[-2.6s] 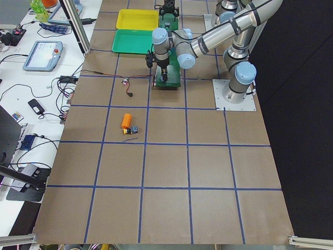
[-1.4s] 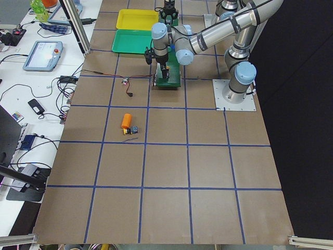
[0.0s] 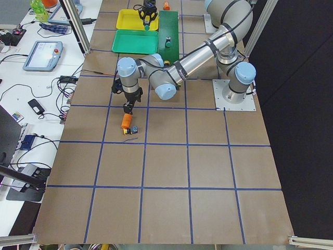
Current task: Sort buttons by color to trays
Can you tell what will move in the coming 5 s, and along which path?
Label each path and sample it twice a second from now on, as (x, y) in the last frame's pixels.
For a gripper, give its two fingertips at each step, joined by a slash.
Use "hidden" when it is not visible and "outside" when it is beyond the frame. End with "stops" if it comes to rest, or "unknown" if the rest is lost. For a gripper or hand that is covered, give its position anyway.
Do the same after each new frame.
yellow button with blue-black body: (131, 130) (131, 130) (131, 130) (131, 130) (131, 130) (131, 130) (131, 130) (131, 130) (131, 128) (136, 115) (145, 96)
yellow button with blue-black body: (166, 66) (166, 64) (166, 63) (166, 61) (166, 59) (166, 57) (166, 55) (166, 53) (166, 52) (167, 49) (167, 48)
green button: (147, 24) (146, 31) (145, 38) stops
green button: (168, 42) (168, 40) (168, 38) (168, 37) (168, 35) (168, 33) (168, 32) (168, 30) (169, 29) (169, 27) (167, 25)
robot's left gripper: (129, 117)/(138, 106) (122, 127)/(134, 119) (121, 131)/(135, 125) (126, 132)/(140, 126) (125, 132)/(139, 127) (126, 132)/(140, 127) (126, 132)/(140, 128) (127, 132)/(138, 128) (127, 129)/(139, 123) (137, 116)/(146, 107) (150, 94)/(153, 83)
robot's right gripper: (149, 26)/(144, 25) (151, 26)/(143, 26) (158, 21)/(146, 21) (166, 18)/(155, 18) (171, 18)/(160, 19) (172, 19)/(161, 20) (174, 20)/(163, 21) (175, 21)/(164, 22) (175, 22)/(165, 23) stops

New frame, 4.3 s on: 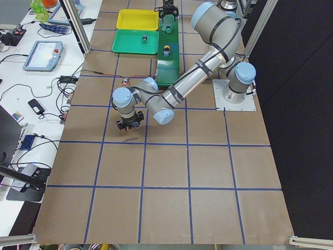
yellow button with blue-black body: (132, 126) (141, 104) (151, 86) (160, 73) (165, 73) (165, 72) (165, 70) (165, 67) (165, 64) (165, 61) (165, 59)
yellow button with blue-black body: (166, 51) (167, 48) hidden hidden hidden hidden hidden (166, 37) (166, 36) (167, 35) (167, 33)
green button: (169, 28) (169, 27) (165, 23) (159, 20) (148, 24) (150, 34) stops
robot's left gripper: (131, 123)/(141, 115) (145, 105)/(150, 94) (154, 85)/(156, 75) (163, 76)/(163, 67) (167, 75)/(166, 66) (167, 73)/(165, 62) (156, 72)/(155, 61) (134, 87)/(135, 76) (121, 107)/(124, 94) (122, 119)/(125, 106) (123, 121)/(126, 108)
robot's right gripper: (176, 23)/(165, 24) (176, 23)/(165, 25) (171, 25)/(166, 25) (161, 24)/(158, 24) (151, 26)/(147, 26) (154, 27)/(145, 28) (157, 23)/(146, 23) (161, 17)/(150, 17) (169, 18)/(158, 18) (172, 20)/(161, 20) (173, 22)/(162, 22)

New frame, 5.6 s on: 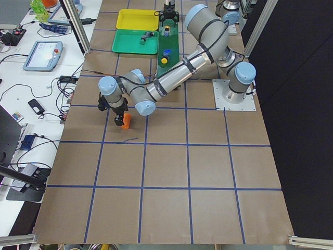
orange cylinder: (126, 121) (126, 121) (126, 121) (126, 121) (126, 121) (130, 115) (144, 96) (158, 78) (163, 72) (167, 69) (167, 68)
yellow button with blue-black body: (165, 56) (165, 55) (165, 54) (165, 53) (165, 51) (165, 51) hidden hidden hidden hidden (165, 41)
yellow button with blue-black body: (167, 31) (165, 28) (164, 26) (160, 23) (154, 20) (150, 18) (148, 19) (147, 21) (147, 21) (147, 21) hidden
robot's left gripper: (124, 124)/(127, 111) (124, 126)/(127, 113) (124, 127)/(128, 114) (124, 126)/(127, 112) (125, 126)/(128, 113) (125, 124)/(127, 112) (137, 99)/(139, 87) (162, 79)/(162, 68) (170, 74)/(170, 64) (167, 73)/(167, 63) (160, 67)/(160, 56)
robot's right gripper: (175, 27)/(164, 27) (175, 28)/(164, 28) (170, 29)/(165, 28) (160, 22)/(156, 21) (154, 17)/(150, 17) (154, 16)/(149, 16) (160, 16)/(150, 15) (167, 20)/(157, 20) (170, 22)/(159, 22) stops

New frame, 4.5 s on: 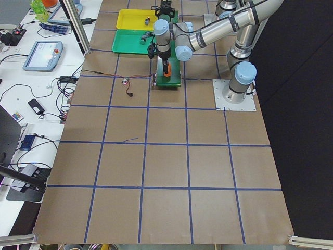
orange cylinder: (167, 69) (167, 67) (167, 65) (168, 64) (168, 62) (168, 61) (168, 59) (168, 58) (168, 56) (168, 54) (168, 53)
yellow button with blue-black body: hidden (165, 41) (165, 39) (165, 38) (165, 37) (165, 35) (165, 34) (165, 33) (165, 31) (165, 30) hidden
robot's left gripper: (167, 73)/(167, 63) (159, 66)/(160, 55) (154, 53)/(155, 42) (154, 52)/(155, 41) (154, 52)/(155, 41) (153, 50)/(155, 40) (152, 50)/(154, 39) (152, 50)/(154, 40) (153, 49)/(154, 38) (155, 48)/(157, 37) (156, 49)/(158, 38)
robot's right gripper: (170, 22)/(160, 21) (172, 23)/(161, 22) (172, 24)/(161, 23) (172, 24)/(161, 23) (172, 24)/(161, 23) (172, 24)/(161, 23) (172, 24)/(161, 23) (172, 24)/(161, 23) (173, 26)/(162, 26) (173, 28)/(162, 27) (171, 29)/(164, 28)

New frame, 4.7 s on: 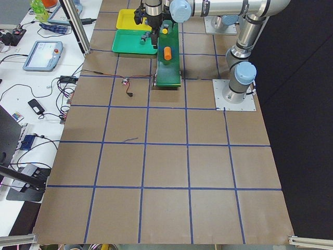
orange cylinder: (168, 54) (168, 52) (168, 51) (168, 49) (168, 47) (168, 46) (168, 44) (168, 43) (168, 41) (168, 40) (168, 38)
robot's right gripper: (173, 28)/(162, 27) (170, 29)/(165, 28) (165, 26)/(160, 25) (158, 23)/(153, 22) (155, 22)/(150, 22) (155, 23)/(149, 22) (156, 20)/(145, 18) (156, 11)/(145, 10) outside outside outside

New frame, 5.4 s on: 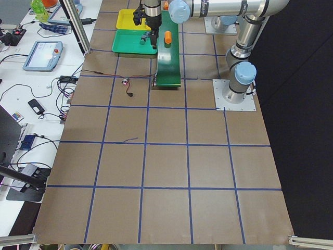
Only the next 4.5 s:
orange cylinder: (168, 37) (168, 36) (168, 35) (168, 33) (168, 31) (168, 30) (168, 28) (168, 27) stops

